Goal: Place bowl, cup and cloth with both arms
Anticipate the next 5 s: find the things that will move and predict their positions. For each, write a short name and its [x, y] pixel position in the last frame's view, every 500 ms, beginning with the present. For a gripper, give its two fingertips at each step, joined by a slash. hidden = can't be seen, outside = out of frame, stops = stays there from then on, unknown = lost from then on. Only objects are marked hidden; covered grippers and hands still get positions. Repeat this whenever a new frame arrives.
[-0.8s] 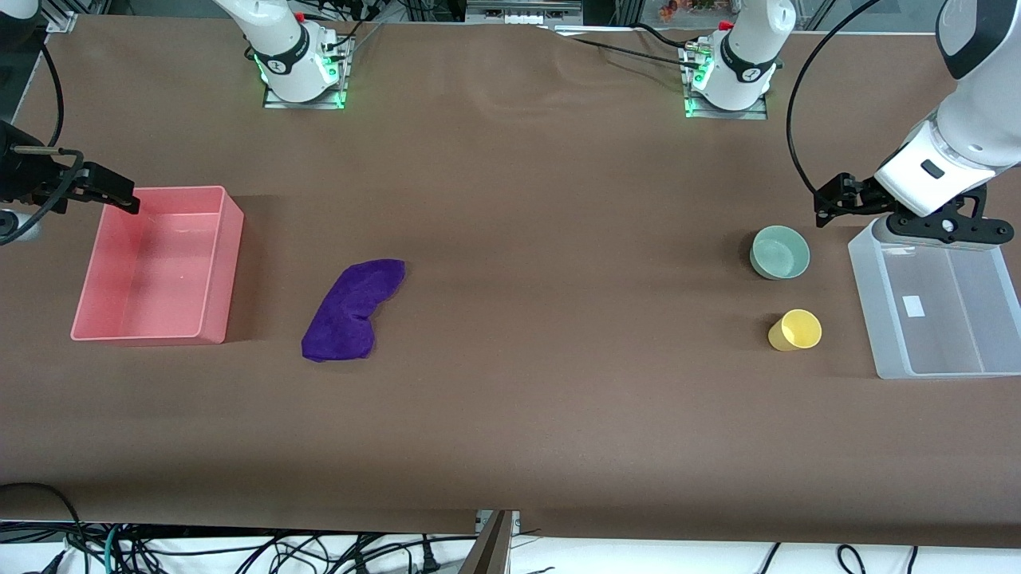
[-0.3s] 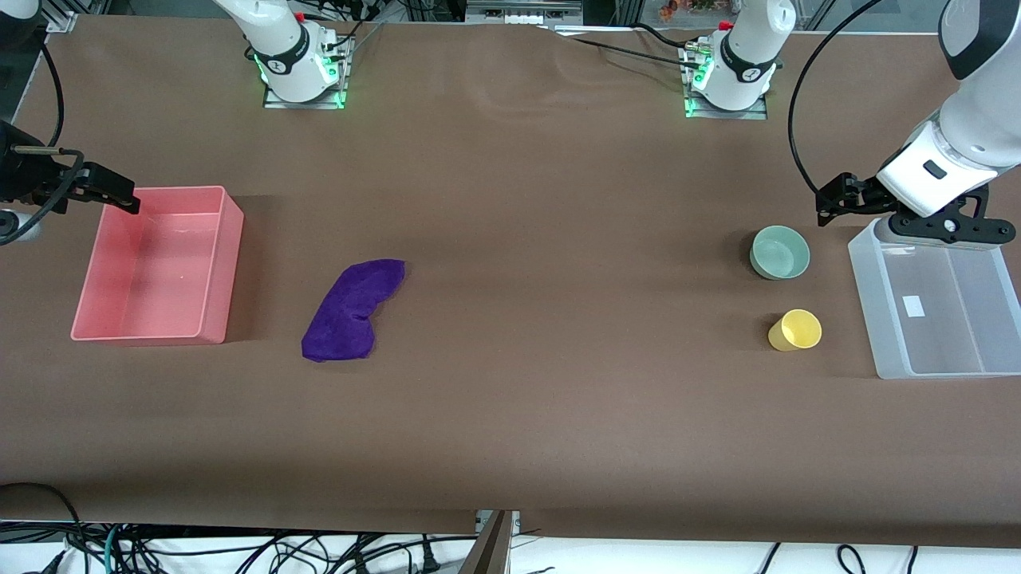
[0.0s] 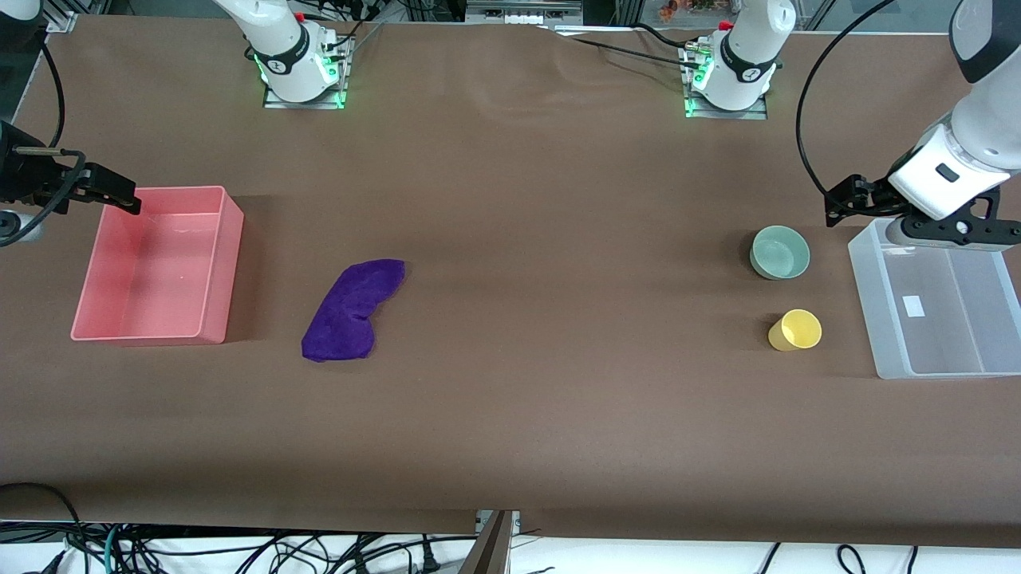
purple cloth: [351, 311] [351, 311] [351, 311] [351, 311] [351, 311] [349, 310] [326, 301] [229, 274] [159, 253] [169, 259] [180, 269]
green bowl: [780, 252] [780, 252] [780, 252] [780, 252] [780, 252] [785, 254] [824, 256] [902, 260] [935, 277] [918, 292] [916, 295]
robot's left gripper: [831, 220]/[894, 225] [842, 220]/[901, 225] [823, 227]/[871, 241] [800, 242]/[840, 261] [785, 259]/[814, 277] [795, 273]/[804, 279] [822, 272]/[823, 272] [950, 284]/[952, 285] [966, 304]/[968, 305] [936, 308]/[947, 317] [937, 292]/[973, 323]
robot's right gripper: [70, 208]/[136, 208] [110, 217]/[171, 216] [203, 264]/[254, 261] [287, 304]/[332, 305] [317, 324]/[359, 324] [339, 323]/[364, 324] [339, 317]/[341, 318] [199, 267]/[202, 266] [125, 253]/[128, 252] [127, 256]/[142, 252] [103, 260]/[156, 243]

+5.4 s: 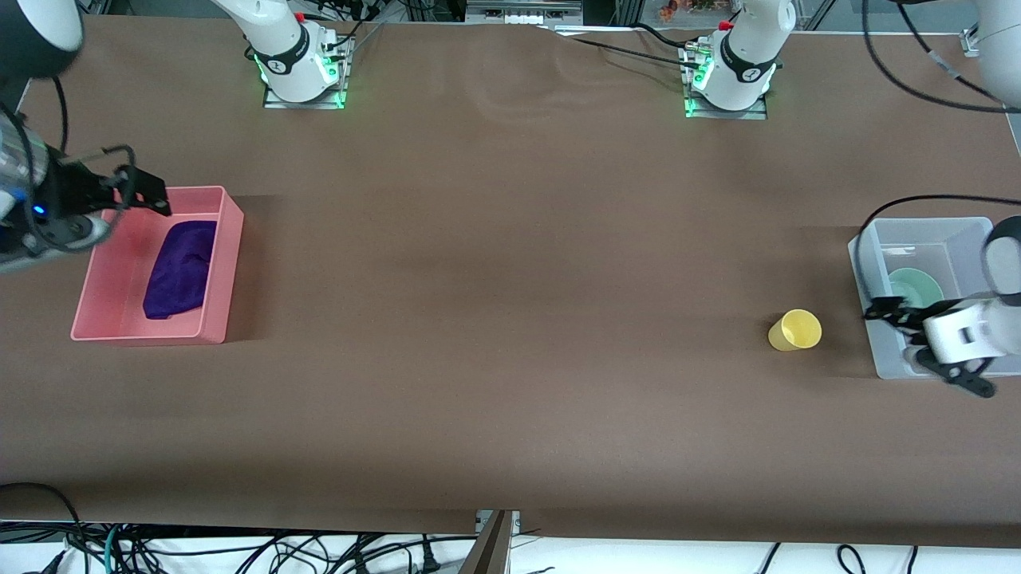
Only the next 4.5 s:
yellow cup: [796, 330] [796, 330] [797, 330] [815, 328] [887, 302] [945, 279] [920, 284] stops
robot's left gripper: [866, 314]/[908, 336] [804, 331]/[842, 343] [796, 337]/[813, 344] [824, 336]/[825, 337] [932, 304]/[933, 305] [954, 289]/[957, 290] [942, 292]/[971, 312] [940, 267]/[995, 291] [899, 238]/[959, 254] [855, 186]/[919, 190]
robot's right gripper: [101, 229]/[165, 210] [66, 219]/[135, 205] [83, 212]/[149, 203] stops

